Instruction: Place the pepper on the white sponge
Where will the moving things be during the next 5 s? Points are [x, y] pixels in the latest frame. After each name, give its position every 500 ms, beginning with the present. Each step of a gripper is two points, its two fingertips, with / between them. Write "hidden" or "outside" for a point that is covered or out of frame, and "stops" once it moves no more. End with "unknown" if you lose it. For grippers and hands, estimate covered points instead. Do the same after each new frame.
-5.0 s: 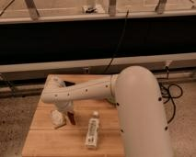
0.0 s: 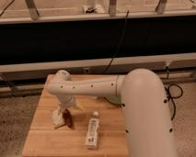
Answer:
dark red pepper: [68, 119] [68, 119] [69, 119] [70, 120] [71, 121] [71, 122] [66, 122] [57, 118] [55, 116] stops
robot's right gripper: [81, 112]/[60, 116] [83, 111]/[62, 114] [85, 112]/[65, 114] [85, 113]/[65, 116] [81, 115]/[67, 117] [73, 116]/[71, 116] [66, 115]/[64, 116] [56, 113]/[55, 113] [56, 110]/[53, 111] [64, 107]/[48, 112] [65, 107]/[45, 114]

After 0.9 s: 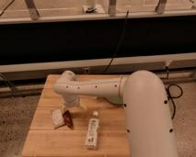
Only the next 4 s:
dark red pepper: [68, 119] [69, 120] [71, 121] [72, 122] [68, 122] [57, 119] [55, 116] stops
robot's right gripper: [84, 111]/[64, 114] [85, 113]/[65, 115] [82, 115]/[66, 117] [75, 116]/[70, 117] [68, 116]/[67, 116] [57, 113]/[56, 114] [55, 110]/[54, 111] [62, 107]/[50, 112] [65, 107]/[45, 114]

